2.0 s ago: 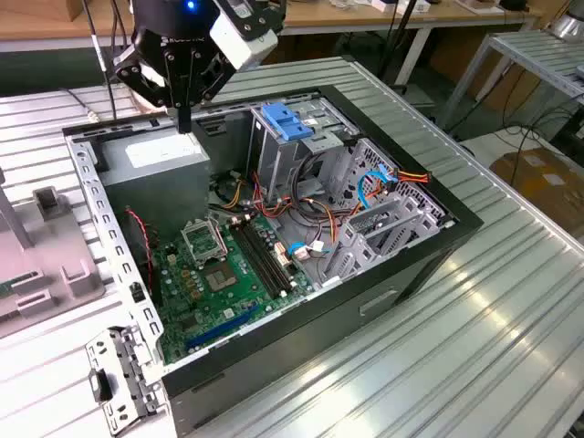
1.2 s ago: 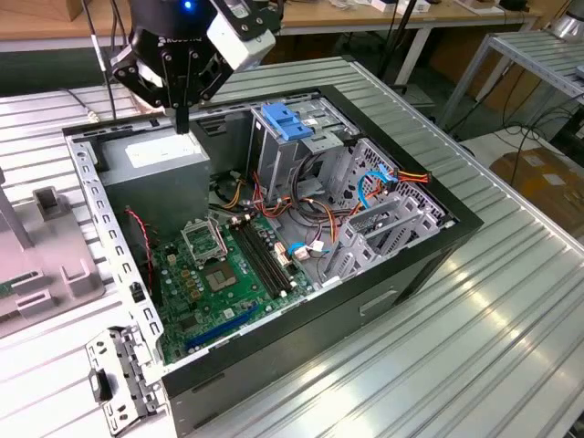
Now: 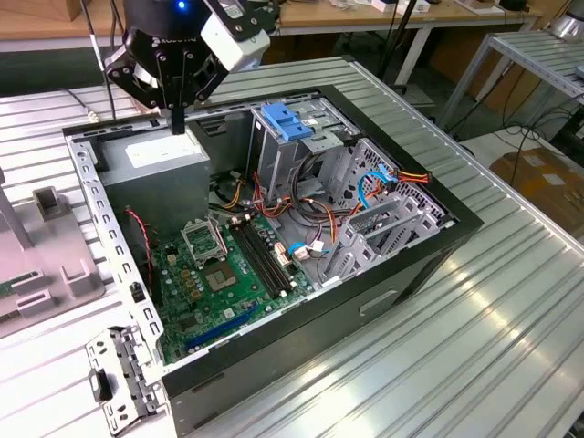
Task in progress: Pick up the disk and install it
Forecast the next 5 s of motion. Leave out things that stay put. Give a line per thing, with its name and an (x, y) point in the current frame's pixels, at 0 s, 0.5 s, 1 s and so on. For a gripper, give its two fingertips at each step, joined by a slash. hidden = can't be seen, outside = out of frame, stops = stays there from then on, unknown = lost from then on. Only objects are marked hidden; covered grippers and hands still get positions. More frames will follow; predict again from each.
gripper: (190, 136)/(190, 136) (189, 136)/(188, 136) (186, 137)/(186, 137) (182, 138)/(182, 138) (178, 139)/(178, 139) (174, 140)/(174, 140) (171, 141)/(170, 141) (169, 141)/(168, 141) (166, 142)/(166, 142) (163, 143)/(163, 143) (161, 143)/(160, 143)

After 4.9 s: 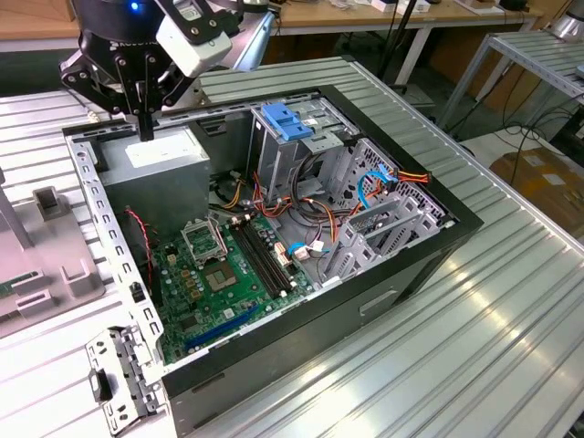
gripper: (161, 143)/(161, 143) (160, 144)/(159, 144) (158, 144)/(158, 144) (158, 144)/(157, 144) (156, 144)/(156, 145) (156, 145)/(155, 145) (153, 145)/(153, 145) (153, 145)/(152, 146) stops

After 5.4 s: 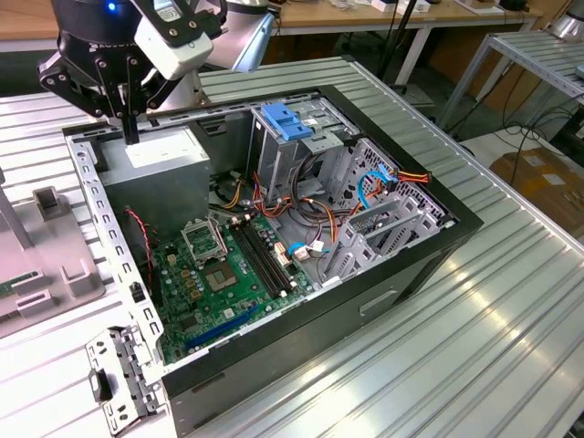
gripper: (147, 147)/(147, 147) (146, 147)/(146, 147) (144, 147)/(144, 148) (143, 148)/(142, 148) (139, 149)/(138, 149) (136, 150)/(135, 150) (134, 150)/(134, 150) (133, 150)/(132, 151) stops

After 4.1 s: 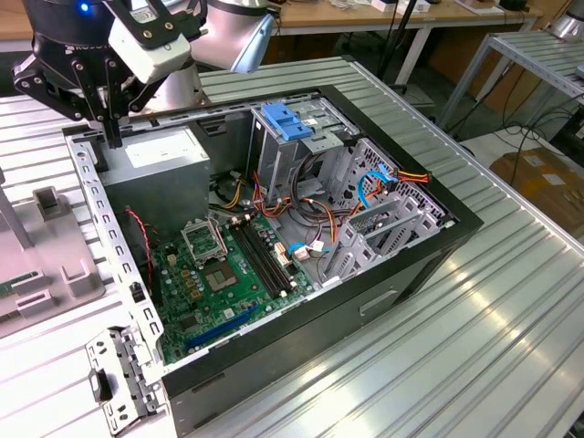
gripper: (131, 151)/(131, 151) (130, 151)/(129, 151) (128, 152)/(128, 152) (126, 152)/(126, 152) (123, 153)/(123, 153) (120, 154)/(120, 154) (115, 155)/(114, 155) (111, 156)/(110, 156) (108, 157)/(108, 157) (104, 158)/(103, 158) (98, 160)/(97, 160)

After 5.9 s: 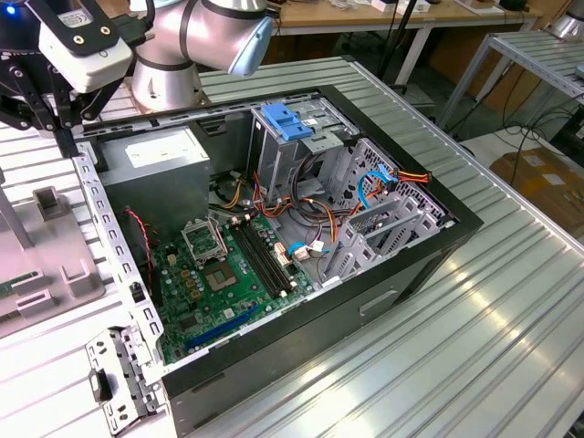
gripper: (90, 162)/(90, 162) (88, 162)/(88, 162) (86, 163)/(85, 163) (82, 164)/(82, 164) (80, 164)/(79, 165) (77, 165)/(76, 165) (74, 166)/(73, 166) (70, 167)/(69, 167) (64, 169)/(63, 169) (59, 170)/(58, 170) (52, 172)/(52, 172)

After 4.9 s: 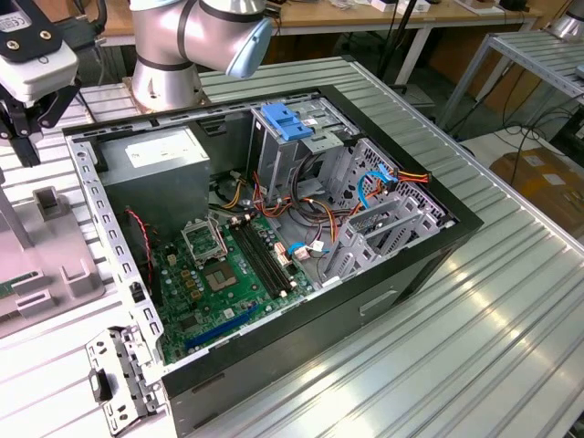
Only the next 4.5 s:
gripper: (54, 172)/(53, 172) (47, 173)/(47, 174) (41, 175)/(40, 176) (35, 178)/(34, 178) (31, 181)/(31, 182) (26, 184)/(26, 184) (16, 187)/(15, 187) (11, 187)/(10, 187) (4, 188)/(3, 189) outside

